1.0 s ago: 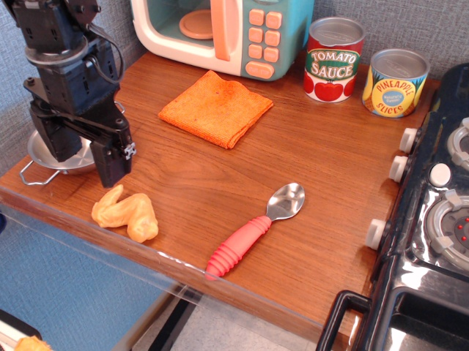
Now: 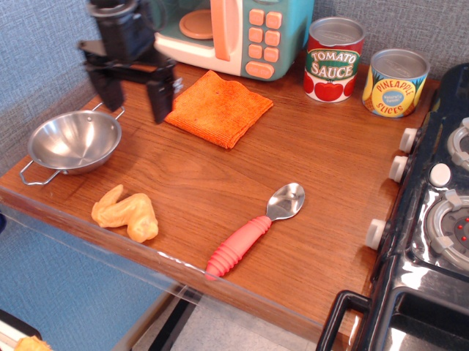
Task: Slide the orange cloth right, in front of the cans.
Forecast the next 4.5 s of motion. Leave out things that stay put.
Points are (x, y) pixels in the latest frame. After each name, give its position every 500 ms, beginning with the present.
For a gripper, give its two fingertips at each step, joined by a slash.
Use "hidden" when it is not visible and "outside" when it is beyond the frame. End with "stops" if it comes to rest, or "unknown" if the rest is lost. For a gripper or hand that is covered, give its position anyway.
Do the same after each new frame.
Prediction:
orange cloth: (216, 109) (216, 109) (216, 109) (248, 119) (281, 128) (316, 138) (332, 139) (339, 136) stops
black robot gripper: (114, 109)/(160, 121) (167, 104)/(209, 115) (182, 111)/(222, 121) (215, 120)/(256, 131) (247, 129)/(289, 142) (283, 139)/(327, 153) (300, 109)/(349, 124) (310, 69)/(364, 83) (231, 69)/(284, 86) (187, 108)/(235, 129)

